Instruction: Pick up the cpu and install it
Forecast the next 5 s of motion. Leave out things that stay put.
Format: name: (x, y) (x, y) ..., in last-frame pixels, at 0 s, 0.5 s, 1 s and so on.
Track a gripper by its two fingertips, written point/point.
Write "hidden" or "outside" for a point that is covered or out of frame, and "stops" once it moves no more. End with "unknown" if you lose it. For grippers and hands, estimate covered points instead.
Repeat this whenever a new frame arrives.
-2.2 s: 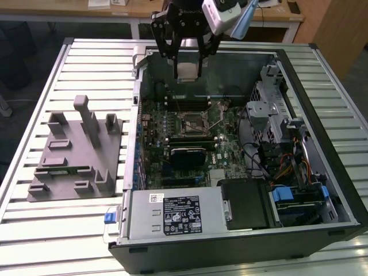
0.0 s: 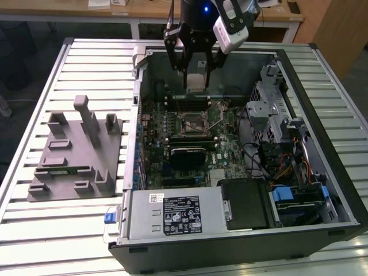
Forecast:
silver square CPU: (195, 83) (195, 85) (195, 87) (195, 89) (195, 91) (194, 94) (194, 96) (194, 97) (194, 99) (194, 101) (195, 102)
gripper: (196, 102)/(174, 104) (196, 104)/(175, 105) (196, 106)/(175, 107) (196, 108)/(175, 109) (195, 110)/(175, 111) (195, 112)/(175, 113) (195, 114)/(176, 115) (195, 115)/(176, 116) (194, 117)/(176, 118) (194, 119)/(176, 120) (195, 121)/(177, 122)

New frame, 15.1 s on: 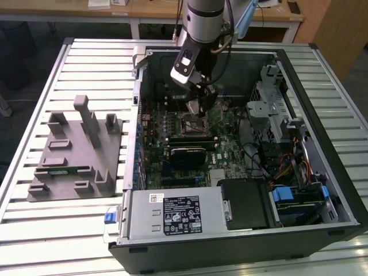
silver square CPU: (195, 106) (195, 107) (195, 107) (195, 107) (195, 108) (195, 110) (195, 112) (195, 112) stops
gripper: (194, 131)/(187, 120) (194, 131)/(187, 120) (193, 132)/(188, 120) (192, 133)/(189, 120) (191, 133)/(189, 121) (191, 135)/(189, 123) (191, 136)/(189, 124) (191, 137)/(189, 125) (191, 138)/(189, 126) stops

